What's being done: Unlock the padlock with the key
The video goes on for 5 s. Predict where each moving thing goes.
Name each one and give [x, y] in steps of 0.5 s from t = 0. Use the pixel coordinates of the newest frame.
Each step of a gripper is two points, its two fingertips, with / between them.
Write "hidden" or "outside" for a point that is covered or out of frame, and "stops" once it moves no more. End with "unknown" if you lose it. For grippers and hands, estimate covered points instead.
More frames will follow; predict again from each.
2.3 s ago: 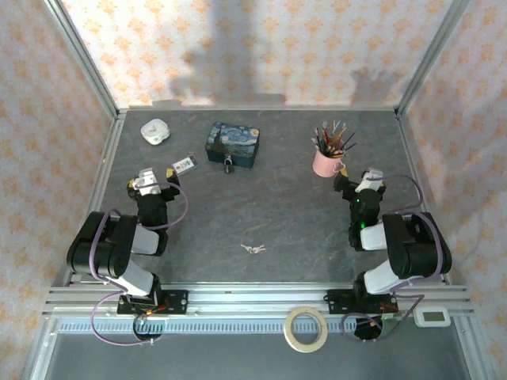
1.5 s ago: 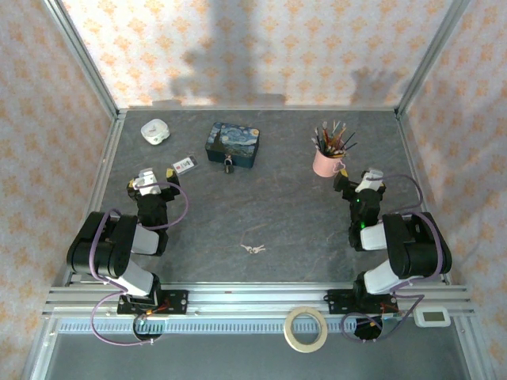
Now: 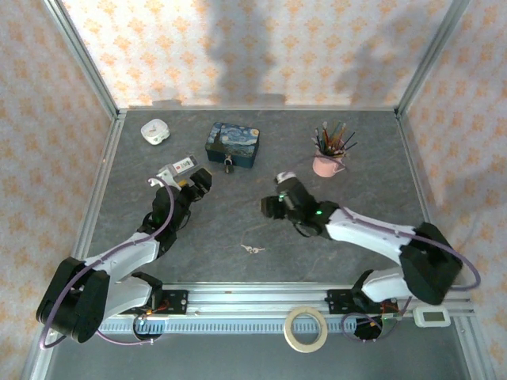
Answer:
small silver keys: [253, 249] hidden hidden hidden [247, 241] [253, 215] [256, 194] [256, 189] [255, 183] stops
robot's left gripper: [185, 181]/[204, 169] [166, 190]/[180, 173] [166, 190]/[180, 173] [168, 191]/[181, 173] [173, 191]/[185, 174] [203, 191]/[214, 176] [236, 183]/[239, 171] [245, 179]/[246, 173] [246, 174]/[246, 174] [255, 164]/[255, 164] [255, 164]/[255, 164]
robot's right gripper: [265, 202]/[280, 200] [248, 247]/[256, 239] [248, 250]/[255, 243] [248, 252]/[255, 245] [249, 245]/[249, 245] [256, 211]/[256, 211] [259, 182]/[259, 182] [254, 180]/[254, 180] [254, 179]/[254, 179] [259, 164]/[269, 160] [259, 173]/[264, 169]

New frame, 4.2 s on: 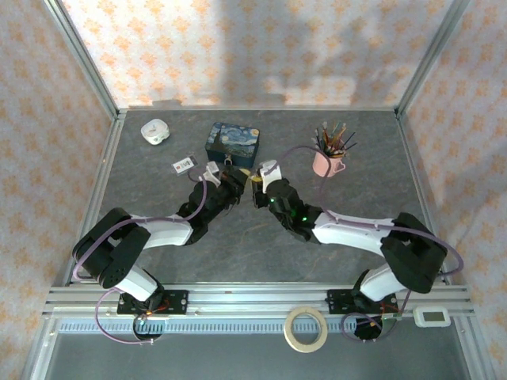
small silver keys: [255, 180] [255, 180] [254, 179] [255, 178] [261, 173] [254, 174] hidden hidden [250, 170] stops
robot's left gripper: [248, 172]/[248, 172] [256, 163]/[256, 163] [258, 163]/[258, 163] [257, 163]/[257, 163] [244, 163]/[252, 156] [245, 175]/[249, 166] [251, 171]/[253, 165] [255, 166]/[255, 166] [248, 157]/[248, 157] [249, 154]/[249, 154] [253, 158]/[253, 158]
robot's right gripper: [256, 178]/[257, 177] [261, 166]/[269, 162] [256, 177]/[259, 174] [256, 176]/[256, 176] [263, 172]/[263, 172] [261, 172]/[261, 172] [261, 174]/[261, 174] [259, 176]/[260, 176] [271, 161]/[282, 156] [258, 168]/[264, 165] [254, 172]/[255, 169]

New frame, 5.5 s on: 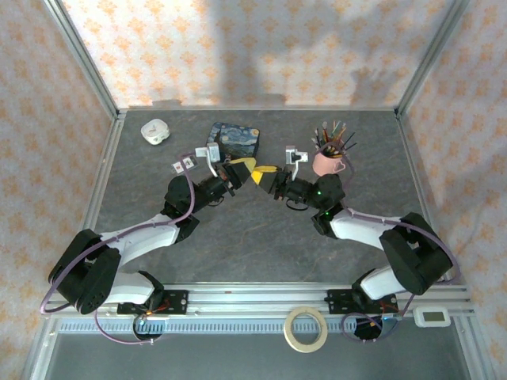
small silver keys: [253, 170] [253, 172] [256, 175] [274, 175] [276, 177] [276, 177] [275, 178] [276, 180] [277, 182] [279, 184] [277, 189]
blue Starry Night tin box: [233, 144] [233, 144] [233, 144] [233, 144] [233, 144] [231, 141] [224, 146] [219, 153] [218, 151] [219, 151] [225, 153]
robot's left gripper: [254, 160]/[254, 160] [250, 157]/[252, 159] [204, 150]/[220, 143] [218, 162]/[232, 160] [221, 170]/[231, 169] [229, 164]/[232, 163] [231, 171]/[232, 171] [223, 176]/[233, 173] [222, 173]/[233, 169] [227, 170]/[232, 168] [243, 172]/[245, 171]
robot's right gripper: [253, 172]/[253, 171] [253, 172]/[253, 172] [259, 175]/[259, 175] [278, 176]/[278, 176] [280, 177]/[280, 177] [280, 178]/[280, 178] [280, 178]/[280, 178] [279, 180]/[279, 180] [281, 183]/[281, 183] [282, 184]/[282, 184] [284, 190]/[284, 190]

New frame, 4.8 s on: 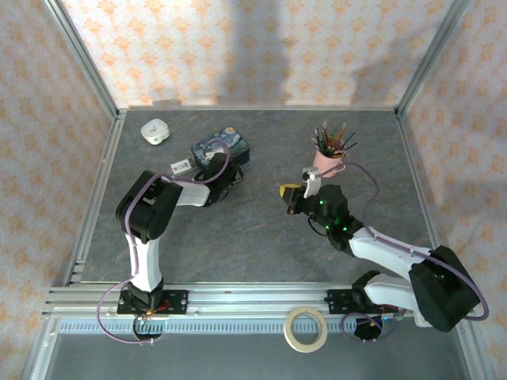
small silver keys: [280, 186] [272, 194] [264, 198] [259, 193] [260, 191] stops
blue Starry Night tin box: [221, 152] [230, 155] [238, 158] [242, 159] [243, 160] [244, 161] [244, 161] [244, 161] [245, 161] [248, 162] [250, 164]
robot's left gripper: [235, 171]/[238, 169] [247, 174]/[248, 173] [251, 176]/[252, 175] stops
robot's right gripper: [283, 187]/[283, 187] [281, 195]/[281, 195] [268, 199]/[268, 199] [262, 193]/[262, 193] [263, 191]/[263, 191] [262, 190]/[262, 190] [262, 190]/[262, 190] [262, 189]/[262, 189] [262, 189]/[262, 189] stops

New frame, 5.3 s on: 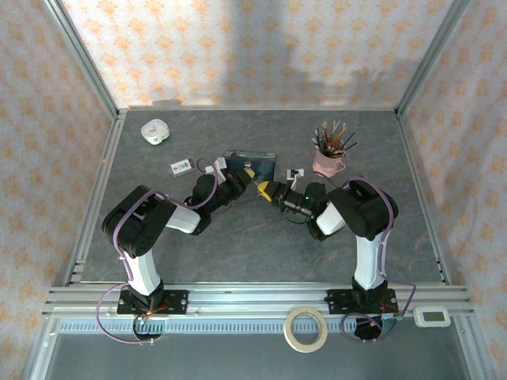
black padlock: [250, 173] [250, 173] [249, 173] [250, 176] [252, 179] [253, 177] [253, 174] [253, 173] [255, 179] stops
robot's right gripper: [259, 186]/[259, 186] [260, 187]/[260, 187] [257, 185]/[257, 185] [258, 187]/[258, 187] [258, 186]/[258, 186] [258, 186]/[258, 186] [260, 182]/[260, 182] [260, 181]/[260, 181] [263, 181]/[262, 189] [272, 183]/[277, 189] [264, 188]/[267, 191]

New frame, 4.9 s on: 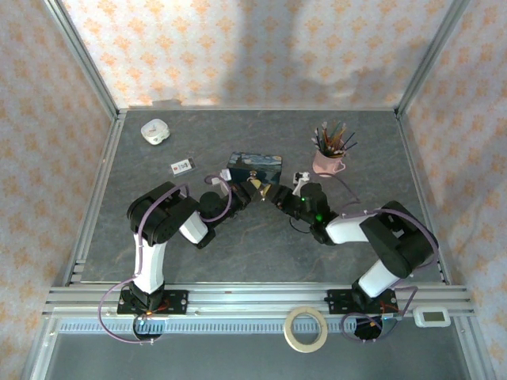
small silver keys: [262, 192] [261, 192] [260, 190] [260, 186] [260, 197] [261, 208] [262, 211] [262, 212] [265, 207] [265, 201] hidden
black padlock: [256, 181] [254, 181] [253, 182] [253, 177] [253, 187] [254, 197] [254, 200] [254, 201] [256, 197] [255, 193] [253, 192]
blue Starry Night tin box: [255, 169] [255, 169] [254, 169] [256, 169] [258, 174] [261, 178] [261, 180] [261, 180] [256, 174] [250, 170] [247, 169]
robot's left gripper: [258, 183]/[259, 182] [258, 183]/[258, 183] [256, 184]/[257, 184] [257, 177]/[257, 177] [256, 188]/[256, 187] [255, 194]/[256, 193] [253, 201]/[258, 196] [230, 192]/[236, 186] [227, 194]/[233, 187] [224, 195]/[230, 188] [205, 171]/[211, 163]
robot's right gripper: [266, 189]/[271, 193] [262, 191]/[262, 191] [260, 193]/[260, 193] [260, 186]/[260, 186] [267, 193]/[267, 200] [277, 184]/[283, 189] [278, 193]/[288, 196] [268, 190]/[285, 194] [273, 170]/[288, 175] [259, 153]/[276, 153] [247, 192]/[264, 182]

